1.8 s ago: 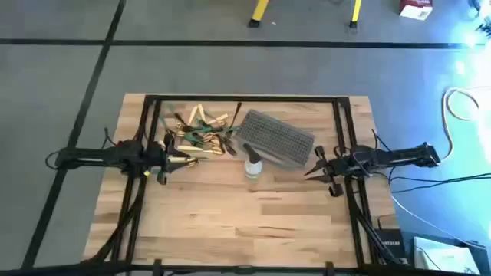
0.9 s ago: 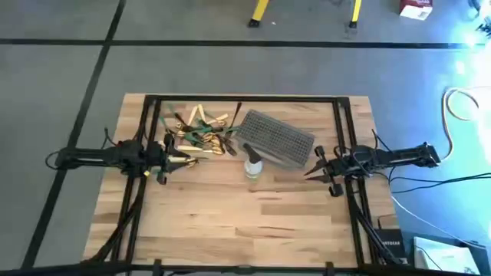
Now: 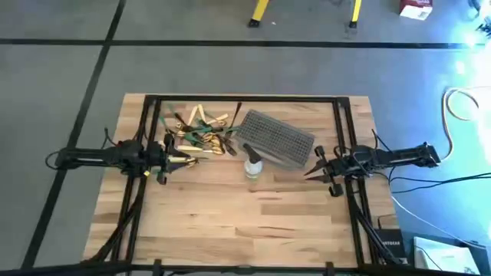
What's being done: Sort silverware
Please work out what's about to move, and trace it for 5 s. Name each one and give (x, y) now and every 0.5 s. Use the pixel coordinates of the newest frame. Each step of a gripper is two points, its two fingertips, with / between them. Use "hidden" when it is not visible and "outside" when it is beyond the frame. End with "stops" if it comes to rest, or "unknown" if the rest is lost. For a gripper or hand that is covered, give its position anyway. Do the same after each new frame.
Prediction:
left gripper: (189, 163)/(190, 156) (189, 163)/(190, 156) (189, 163)/(190, 156) (189, 163)/(190, 156) (189, 163)/(190, 156) (189, 163)/(190, 156) (189, 164)/(190, 157) (188, 163)/(189, 156) (189, 160)/(189, 153) (189, 155)/(188, 145) (190, 146)/(190, 134)
right gripper: (304, 176)/(305, 179) (304, 176)/(305, 179) (304, 176)/(305, 179) (304, 175)/(305, 178) (302, 169)/(303, 173) (302, 166)/(302, 170) (302, 165)/(303, 169) stops

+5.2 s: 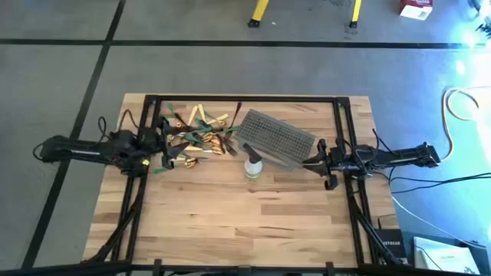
spray bottle with black nozzle: (252, 163) (252, 163) (252, 163) (252, 163) (252, 163) (252, 163) (252, 163) (253, 165) (243, 179) (203, 209) (179, 220)
left gripper: (190, 143)/(191, 130) (216, 146)/(215, 130) (229, 154)/(225, 141) (241, 159)/(235, 145) (252, 164)/(245, 148) (260, 165)/(252, 150) (262, 164)/(255, 152) (261, 166)/(256, 156) (251, 182)/(246, 170) (209, 216)/(205, 200) (184, 225)/(183, 212)

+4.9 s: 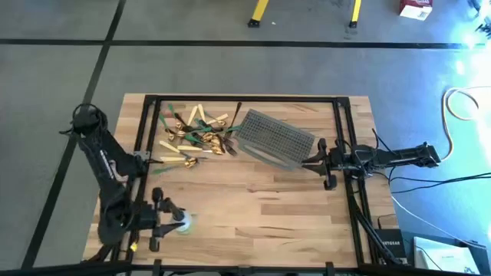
spray bottle with black nozzle: (180, 219) (174, 225) (176, 225) (178, 224) (176, 223) (170, 222) (174, 223) (173, 226) stops
left gripper: (186, 224)/(184, 210) (178, 231)/(176, 218) (180, 228)/(179, 215) (180, 230)/(179, 215) (174, 234)/(173, 214) (166, 235)/(170, 215) (172, 233)/(174, 215) (172, 237)/(175, 219) (169, 239)/(172, 219) (160, 237)/(167, 218) (155, 222)/(161, 200)

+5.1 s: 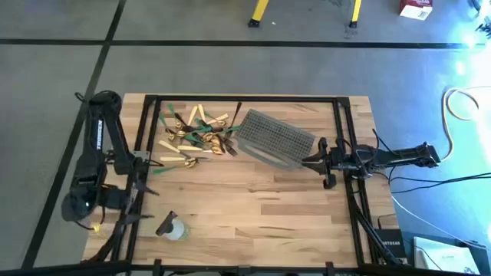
left gripper: (155, 217)/(160, 195) (177, 173)/(173, 152) (245, 153)/(241, 133) (271, 162)/(269, 144) (264, 168)/(265, 151) (259, 166)/(260, 153) (258, 162)/(259, 155) (261, 156)/(262, 150) (264, 150)/(265, 145) (267, 144)/(268, 140) (270, 139)/(271, 134)
right gripper: (302, 160)/(302, 164) (302, 160)/(302, 164) (302, 159)/(302, 163) (307, 153)/(307, 157) (306, 153)/(306, 157) (306, 153)/(306, 157) (306, 154)/(306, 158) (307, 156)/(307, 160) (307, 157)/(307, 161) (310, 159)/(311, 163) (314, 160)/(316, 164)

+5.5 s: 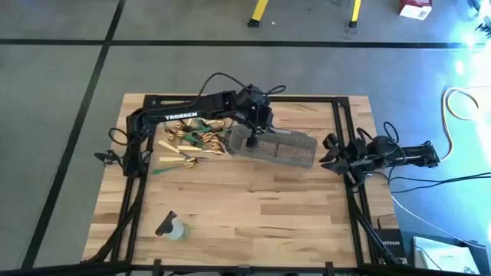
gray mesh basket: (273, 146) (275, 150) (276, 155) stops
left gripper: (274, 133)/(275, 129) (277, 136)/(277, 132) (279, 140)/(280, 135) (281, 141)/(282, 136) (287, 134)/(289, 127) (283, 139)/(284, 130) (268, 174)/(270, 165) (247, 174)/(249, 166) (230, 163)/(232, 154) (213, 152)/(215, 143) (210, 151)/(212, 141)
right gripper: (318, 162)/(321, 166) (319, 162)/(321, 166) (319, 162)/(321, 166) (319, 162)/(321, 166) (319, 162)/(321, 166) (315, 163)/(316, 167) (305, 163)/(307, 168) (297, 159)/(299, 163) (296, 158)/(298, 161) (295, 157)/(296, 160) (293, 155)/(295, 159)

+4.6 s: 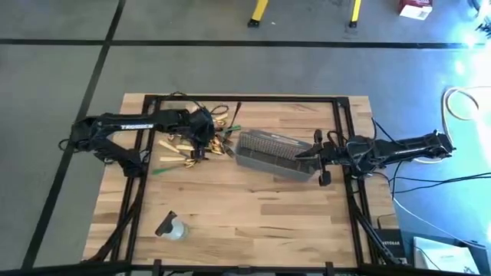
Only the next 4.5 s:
gold spoon with green handle: (206, 143) (206, 143) (206, 143) (206, 143) (206, 143) (206, 143) (206, 143) (207, 142) (210, 137) (216, 123)
left gripper: (209, 150)/(212, 140) (210, 151)/(212, 141) (210, 151)/(213, 141) (210, 151)/(213, 141) (210, 151)/(214, 141) (211, 151)/(215, 141) (212, 149)/(215, 142) (213, 146)/(215, 143) (217, 141)/(219, 138) (221, 126)/(222, 123)

